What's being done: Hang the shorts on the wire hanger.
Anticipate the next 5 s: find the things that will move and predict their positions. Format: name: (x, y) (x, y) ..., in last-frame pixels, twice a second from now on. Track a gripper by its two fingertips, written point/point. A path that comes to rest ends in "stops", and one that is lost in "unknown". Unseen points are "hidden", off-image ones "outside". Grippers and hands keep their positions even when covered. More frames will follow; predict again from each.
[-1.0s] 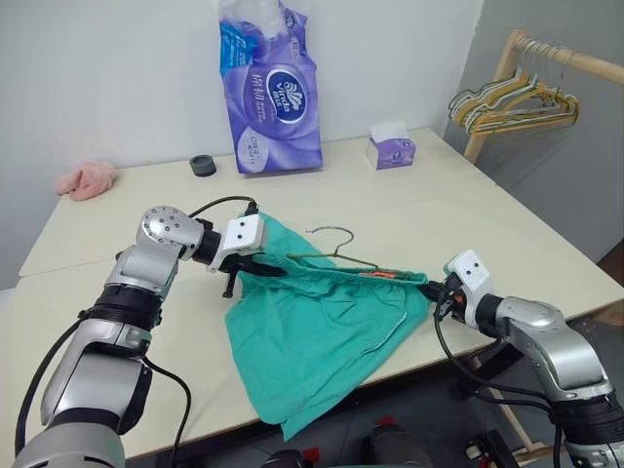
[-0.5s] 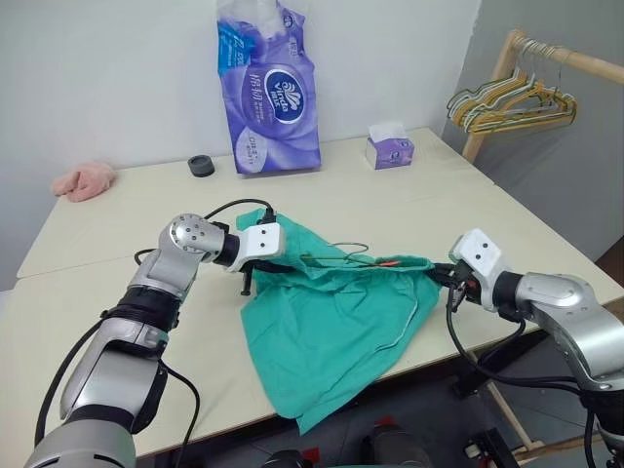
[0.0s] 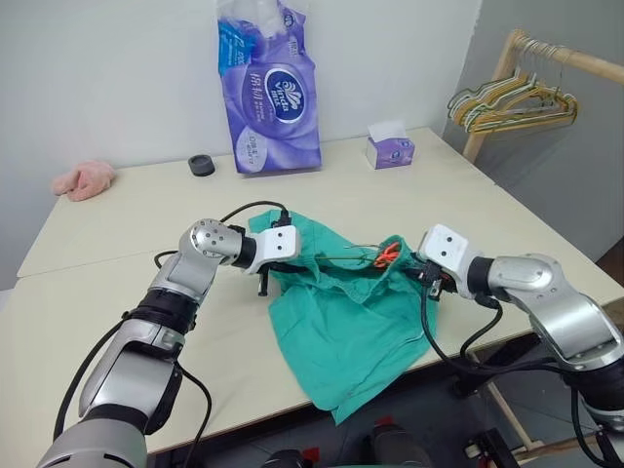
teal green shorts: (345, 312) (349, 312) (347, 312) (349, 312) (355, 315) (360, 318) (364, 319) (368, 320) (374, 321) (377, 321) (380, 322)
olive green wire hanger: (355, 261) (364, 272) (366, 272) (373, 270) (377, 268) (380, 265) (384, 261) (390, 260) (397, 260) stops
left gripper: (309, 270)/(307, 267) (315, 278)/(313, 274) (318, 279)/(316, 275) (325, 279)/(323, 275) (321, 274)/(317, 263) (317, 270)/(312, 251) (316, 263)/(309, 242) (312, 262)/(308, 239) (303, 264)/(298, 242) (307, 266)/(302, 250) (310, 268)/(306, 259)
right gripper: (401, 271)/(409, 254) (429, 299)/(446, 260) (407, 295)/(416, 264) (406, 288)/(409, 278) (414, 291)/(417, 284) (422, 295)/(424, 289) (427, 296)/(429, 291) (433, 296)/(436, 291) (440, 298)/(443, 293) (442, 301)/(445, 296) (443, 304)/(446, 299)

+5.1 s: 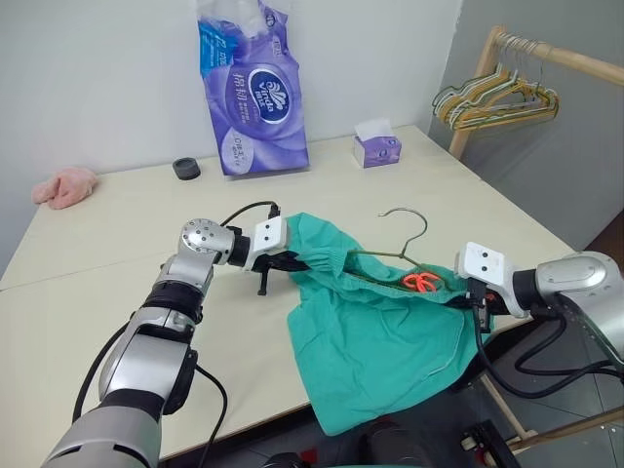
teal green shorts: (380, 322) (381, 323) (381, 325) (382, 325) (404, 315) (481, 283) (566, 242) (589, 261) (599, 289) (605, 295) (605, 292)
olive green wire hanger: (401, 261) (406, 261) (410, 261) (415, 260) (461, 244) (513, 231) hidden hidden hidden hidden hidden
left gripper: (311, 268)/(307, 260) (311, 255)/(310, 246) (313, 248)/(313, 236) (310, 251)/(306, 230) (329, 256)/(324, 230) (400, 277)/(398, 244) (463, 259)/(460, 222) (492, 245)/(488, 205) (520, 261)/(522, 217) (532, 269)/(536, 224) (527, 262)/(529, 219)
right gripper: (444, 304)/(447, 299) (438, 305)/(441, 301) (438, 307)/(441, 303) (440, 308)/(443, 304) (467, 302)/(470, 298) (501, 295)/(505, 292) outside outside outside outside outside

